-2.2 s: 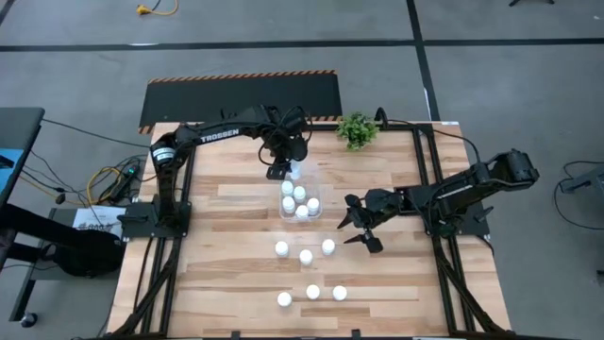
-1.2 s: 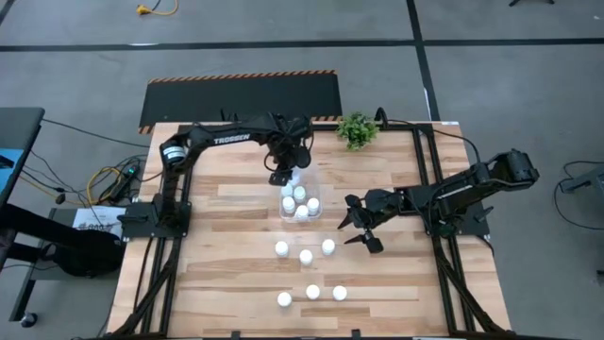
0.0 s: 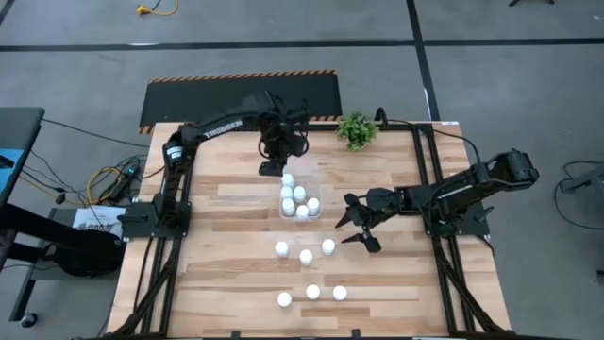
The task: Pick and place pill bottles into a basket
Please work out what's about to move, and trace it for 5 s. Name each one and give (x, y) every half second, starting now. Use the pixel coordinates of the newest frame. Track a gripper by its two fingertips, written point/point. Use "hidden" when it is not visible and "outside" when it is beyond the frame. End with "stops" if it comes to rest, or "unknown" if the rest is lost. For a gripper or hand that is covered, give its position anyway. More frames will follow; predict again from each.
white pill bottle: (328, 246) (328, 246) (328, 246) (328, 246) (325, 245) (318, 246) (318, 244) (314, 218) (309, 193) (304, 179) (305, 176)
robot's left gripper: (285, 166)/(282, 177) (264, 164)/(258, 178) (259, 196)/(255, 210) (263, 209)/(259, 222) (263, 214)/(259, 227) stops
robot's right gripper: (341, 242)/(335, 228) (338, 241)/(332, 227) (337, 243)/(331, 230) (336, 238)/(333, 224) (334, 247)/(332, 233) (320, 253)/(318, 239) (317, 250)/(315, 239) (315, 246)/(313, 236) (308, 197)/(307, 187) (302, 184)/(302, 175) (304, 182)/(304, 173)

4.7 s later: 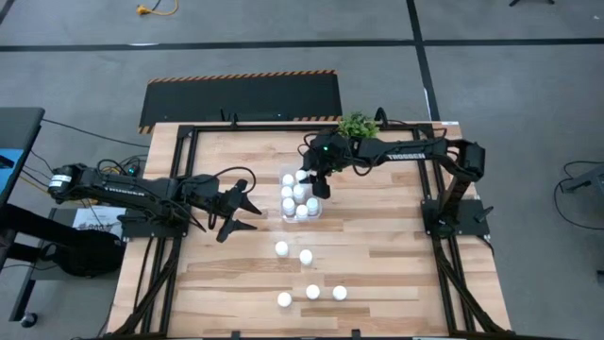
white pill bottle: (302, 178) (308, 175) (309, 179) (311, 183) stops
robot's left gripper: (262, 215)/(258, 228) (262, 215)/(258, 228) (262, 215)/(258, 228) (262, 215)/(258, 228) (262, 215)/(258, 228) (262, 215)/(258, 228) (263, 227)/(257, 240) (279, 237)/(272, 250) (283, 238)/(277, 251) stops
robot's right gripper: (301, 184)/(301, 176) (305, 179)/(305, 170) (306, 184)/(306, 176) (309, 191)/(308, 180) (307, 189)/(306, 176) (323, 179)/(322, 166) (348, 197)/(348, 183) (354, 203)/(356, 190) stops

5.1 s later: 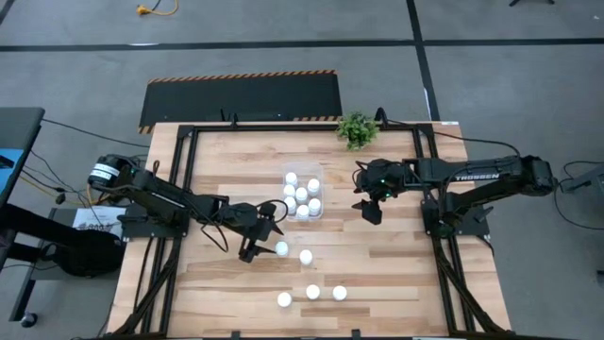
white pill bottle: (281, 249) (281, 249) (281, 249) (281, 250) (281, 250) (284, 231) (290, 199) (295, 166) (299, 172) stops
robot's left gripper: (283, 235)/(276, 252) (284, 235)/(277, 252) (287, 241)/(280, 257) (287, 241)/(280, 256) (286, 248)/(281, 256) (289, 232)/(285, 242) (302, 190)/(300, 200) (298, 160)/(297, 170) (303, 164)/(301, 173) (305, 169)/(303, 177) (305, 170)/(303, 180)
robot's right gripper: (352, 207)/(354, 193) (352, 207)/(354, 193) (351, 207)/(353, 193) (352, 207)/(353, 193) (352, 207)/(353, 193) (349, 206)/(351, 192) (348, 205)/(350, 191) (342, 202)/(344, 189) (338, 209)/(340, 196) (333, 214)/(336, 202) (333, 214)/(335, 201)

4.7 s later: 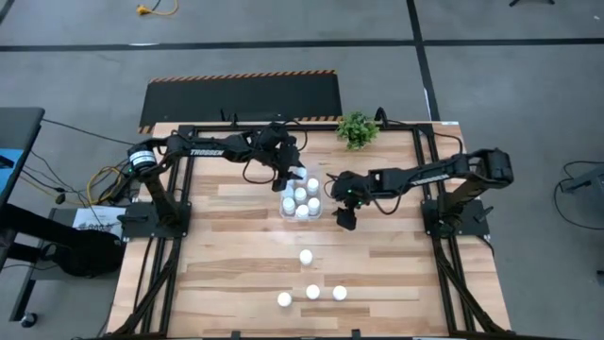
robot's left gripper: (304, 170)/(303, 178) (305, 171)/(303, 181) (305, 171)/(303, 182) (308, 170)/(305, 182) (286, 181)/(283, 195) (266, 209)/(265, 222) (263, 214)/(262, 227) stops
robot's right gripper: (333, 214)/(335, 202) (333, 214)/(335, 201) (333, 214)/(335, 202) (333, 214)/(335, 202) (332, 227)/(332, 215) (321, 235)/(319, 221) (317, 247)/(314, 233) (310, 261)/(306, 247) (310, 265)/(306, 251) stops

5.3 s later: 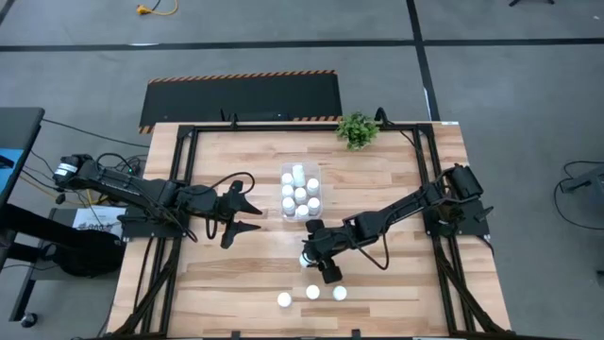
white pill bottle: (306, 260) (303, 254) (299, 234) (297, 198) (303, 161) (308, 150) (309, 157) (309, 164) (309, 169) (309, 173) (311, 175)
robot's right gripper: (307, 266)/(303, 254) (304, 262)/(300, 252) (301, 244)/(298, 233) (295, 207)/(292, 196) (304, 166)/(303, 155) (307, 154)/(306, 145) (307, 159)/(307, 151) (305, 168)/(304, 160) (305, 171)/(304, 163) (307, 178)/(306, 170) (309, 180)/(308, 171)

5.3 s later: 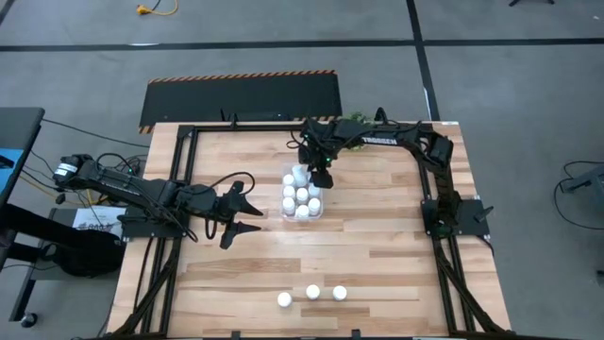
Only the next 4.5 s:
robot's left gripper: (263, 215)/(262, 228) (263, 215)/(262, 228) (263, 215)/(262, 228) (265, 214)/(262, 228) (273, 230)/(270, 242) (273, 248)/(268, 261) (274, 249)/(270, 262) (274, 247)/(271, 261) stops
robot's right gripper: (310, 182)/(308, 172) (309, 177)/(308, 168) (321, 168)/(321, 161) (347, 179)/(348, 173) (357, 207)/(357, 199) (341, 251)/(340, 243) (345, 268)/(343, 260) (357, 279)/(356, 272) (356, 277)/(356, 264) (358, 275)/(359, 260)

